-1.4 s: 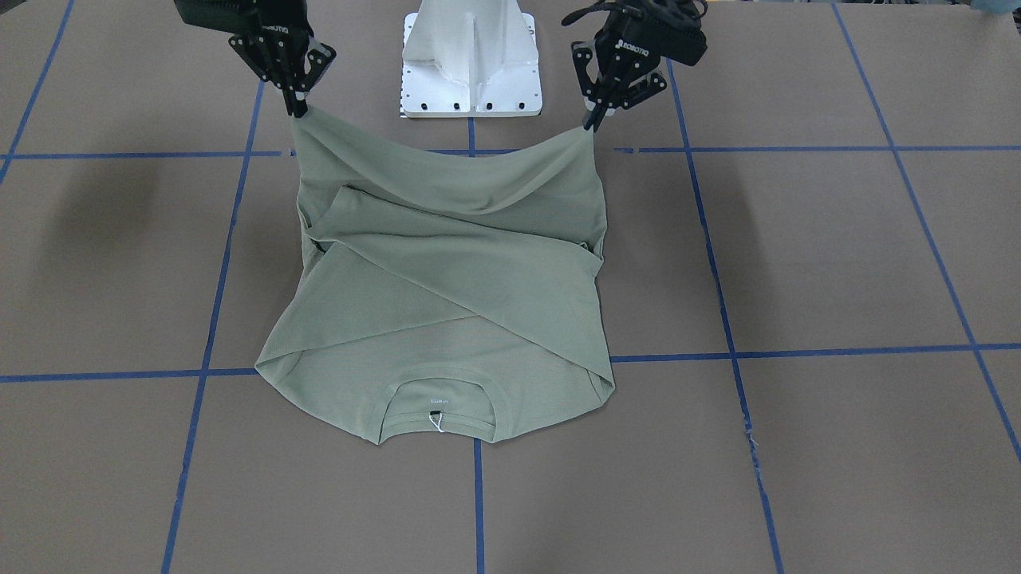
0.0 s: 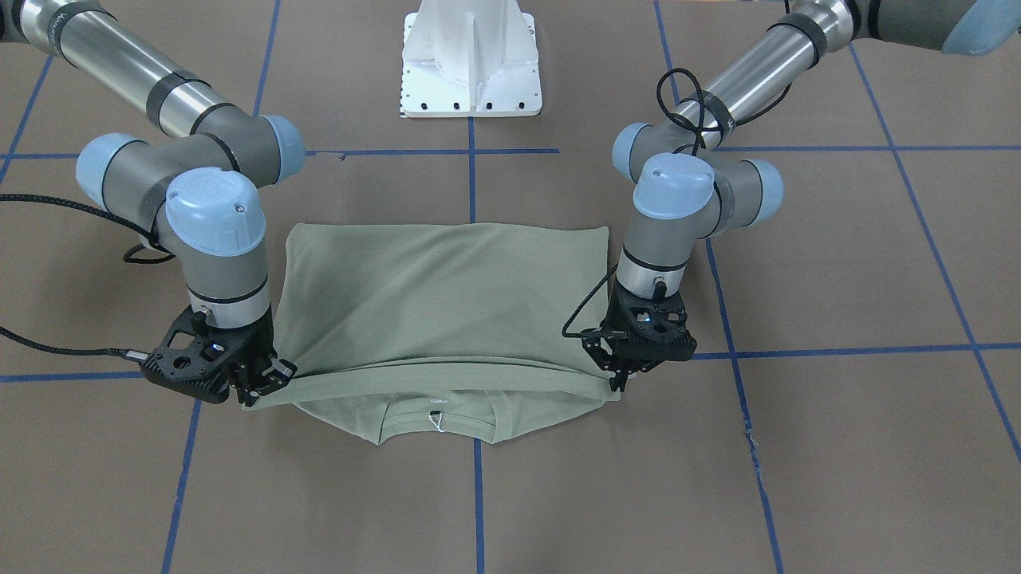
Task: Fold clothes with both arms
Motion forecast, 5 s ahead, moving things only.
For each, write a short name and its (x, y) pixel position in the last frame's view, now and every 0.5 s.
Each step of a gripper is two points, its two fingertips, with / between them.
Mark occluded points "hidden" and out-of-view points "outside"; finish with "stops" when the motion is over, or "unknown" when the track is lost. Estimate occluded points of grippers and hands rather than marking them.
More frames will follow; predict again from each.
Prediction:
sage green T-shirt: (445, 324) (446, 324) (446, 324) (447, 324) (447, 324) (447, 324) (457, 326) (517, 342) (556, 370) (579, 398) (589, 410)
robot's left gripper: (617, 388)/(615, 388) (622, 383)/(604, 380) (637, 308)/(582, 291) (627, 253)/(583, 241) (612, 241)/(583, 234) (594, 235)/(592, 235) (633, 259)/(632, 259) (732, 387)/(730, 387) (760, 504)/(758, 504) (763, 484)/(724, 475) (768, 448)/(703, 429)
robot's right gripper: (252, 400)/(250, 400) (258, 400)/(242, 395) (284, 382)/(223, 366) (288, 378)/(225, 362) (289, 378)/(226, 361) (290, 377)/(227, 361) (292, 376)/(229, 360) (300, 373)/(237, 358) (320, 361)/(258, 347) (395, 349)/(337, 335) (455, 366)/(405, 352)

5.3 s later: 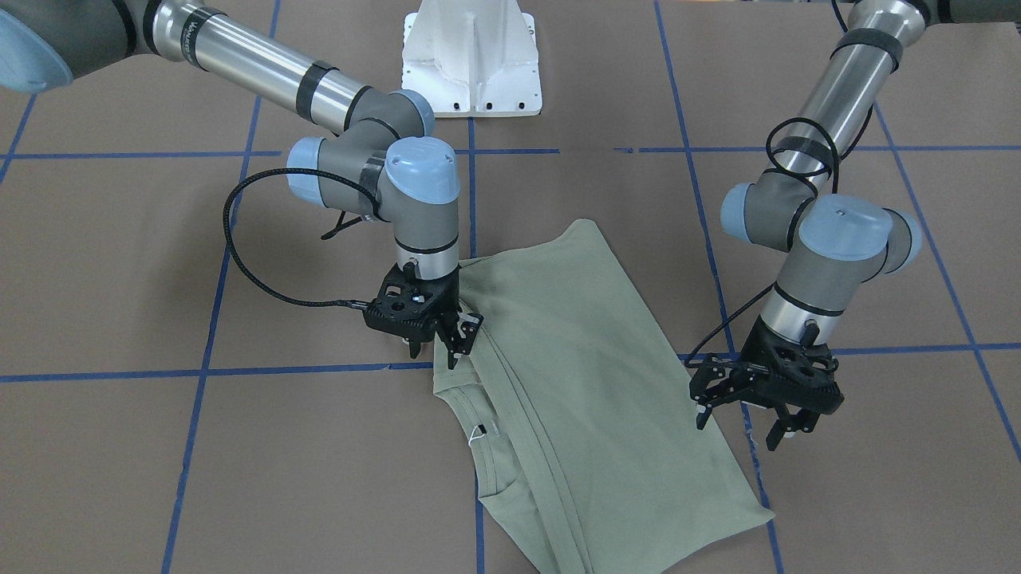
sage green T-shirt: (589, 410) (589, 410) (589, 410) (589, 408) (577, 397) (528, 363) (493, 338) stops
robot's right gripper: (453, 366)/(417, 356) (453, 358)/(424, 350) (450, 356)/(431, 350) (448, 350)/(448, 350) (431, 293)/(431, 293) (392, 223)/(392, 223) (397, 220)/(367, 217) (448, 211)/(393, 215) (450, 204)/(407, 212) (428, 190)/(394, 200) (424, 186)/(395, 195)

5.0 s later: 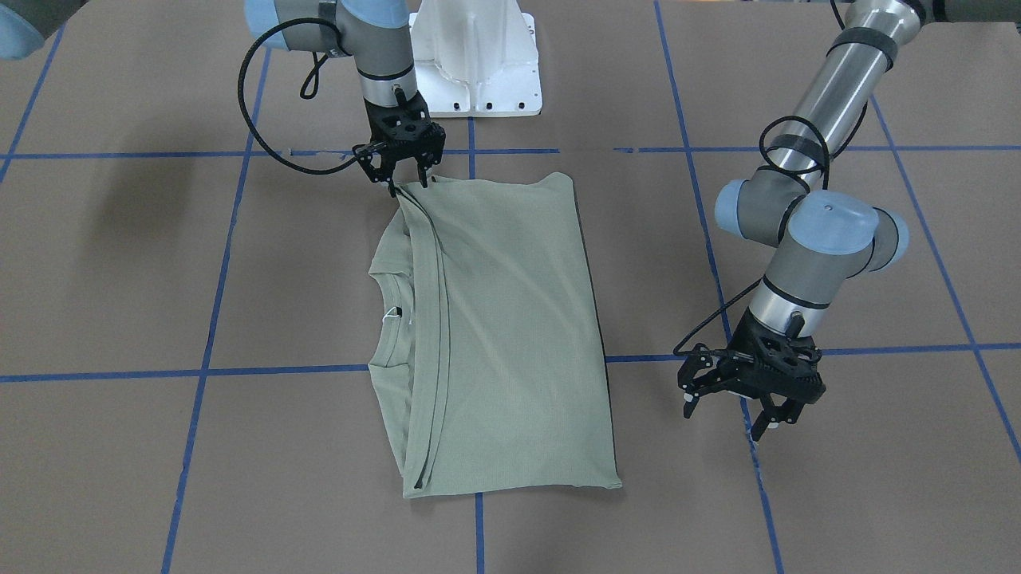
robot's left gripper: (750, 437)/(688, 415) (750, 436)/(687, 415) (749, 436)/(687, 415) (746, 433)/(685, 411) (746, 431)/(685, 410) (737, 426)/(676, 405) (690, 361)/(636, 339) (626, 218)/(583, 198) (577, 175)/(547, 169) (555, 181)/(529, 178) (561, 180)/(534, 176)
robot's right gripper: (424, 186)/(395, 195) (416, 189)/(396, 195) (402, 196)/(402, 196) (378, 194)/(378, 194) (359, 178)/(359, 178) (381, 168)/(360, 168) (394, 167)/(345, 174) (354, 173)/(312, 177) (342, 183)/(302, 184) stops

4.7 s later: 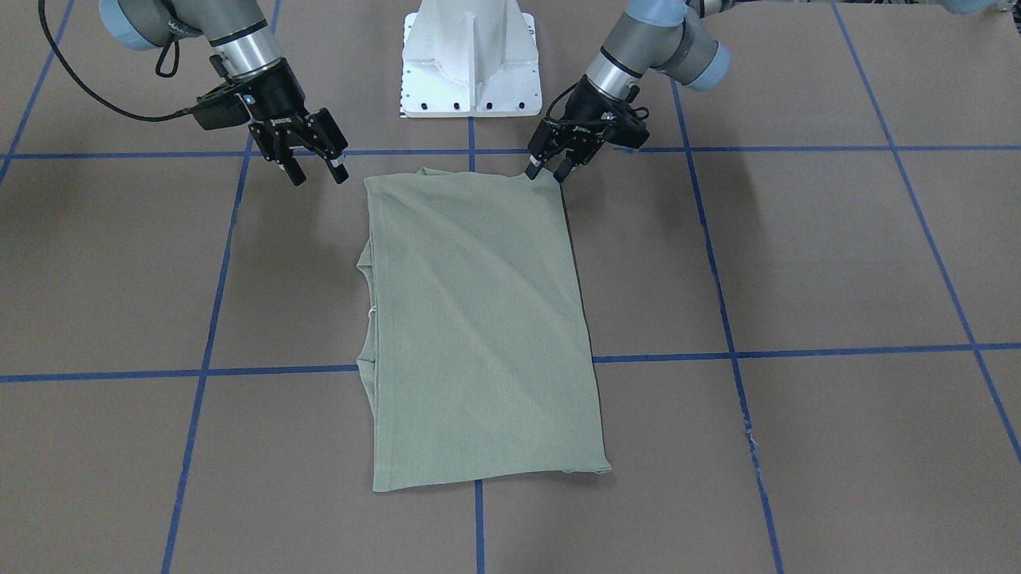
robot's left gripper: (556, 181)/(530, 178) (562, 180)/(536, 177) (558, 180)/(535, 178) (549, 182)/(543, 182) (543, 179)/(542, 178) (540, 176)/(539, 176) (539, 176)/(538, 176) (539, 176)/(538, 176) (539, 176)/(538, 176) (539, 177)/(538, 176) (533, 144)/(532, 144)
robot's right gripper: (344, 184)/(305, 185) (343, 185)/(304, 187) (343, 187)/(303, 188) (343, 188)/(304, 189) (387, 200)/(352, 191) (414, 202)/(380, 188) (419, 195)/(384, 180) (420, 196)/(385, 181) (423, 197)/(393, 184) (418, 196)/(412, 193) (413, 168)/(410, 167)

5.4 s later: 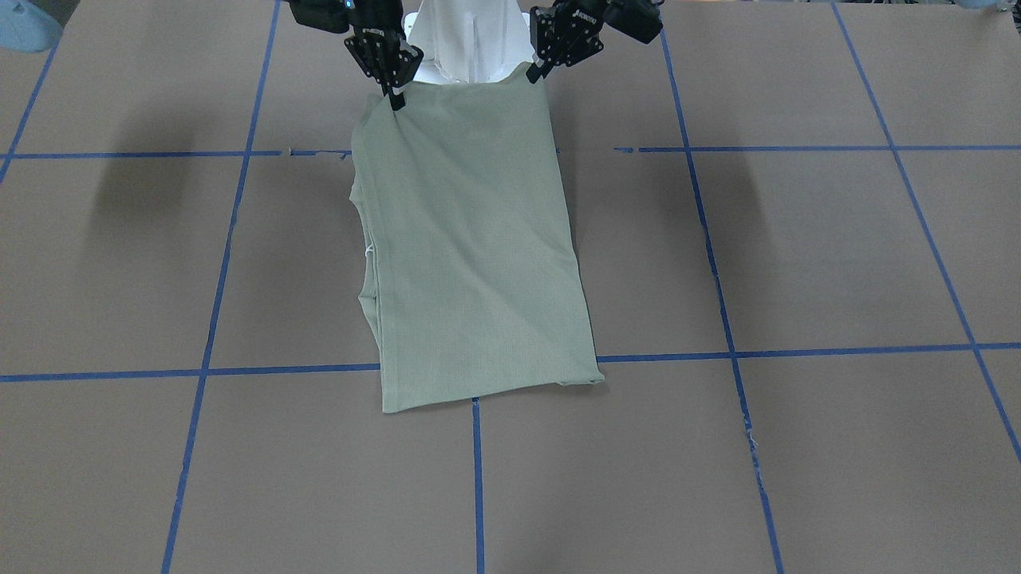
sage green T-shirt: (472, 242) (474, 252) (476, 262) stops
robot's left gripper: (535, 51)/(534, 50) (530, 97)/(528, 97) (552, 196)/(550, 196) (567, 255)/(565, 255) (568, 278)/(566, 278) (590, 283)/(561, 279) (617, 283)/(561, 271) (617, 283)/(561, 271) (618, 283)/(562, 270) (618, 282)/(562, 270) (599, 271)/(545, 259)
robot's right gripper: (390, 83)/(387, 82) (399, 120)/(395, 118) (405, 204)/(401, 203) (416, 252)/(412, 250) (422, 298)/(418, 296) (439, 300)/(398, 287) (475, 252)/(420, 244) (468, 255)/(415, 248) (443, 316)/(388, 305) (378, 392)/(316, 378) (403, 388)/(339, 381)

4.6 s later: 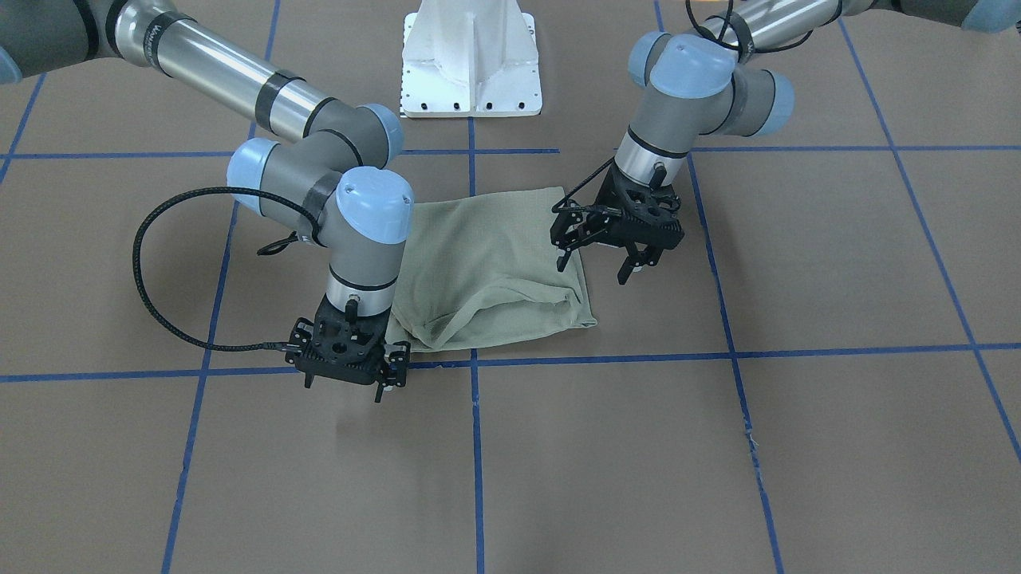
robot's left gripper: (618, 282)/(562, 270) (592, 267)/(539, 255) (594, 277)/(541, 267) (628, 338)/(572, 336) (679, 381)/(619, 380) (695, 328)/(630, 318) (881, 280)/(805, 257) outside/(1000, 205) outside outside outside/(1013, 148)
robot's right gripper: (377, 397)/(314, 384) (405, 387)/(341, 379) (406, 386)/(342, 379) (404, 387)/(340, 380) (397, 388)/(333, 381) (303, 387)/(233, 388) (34, 369)/outside outside outside outside outside

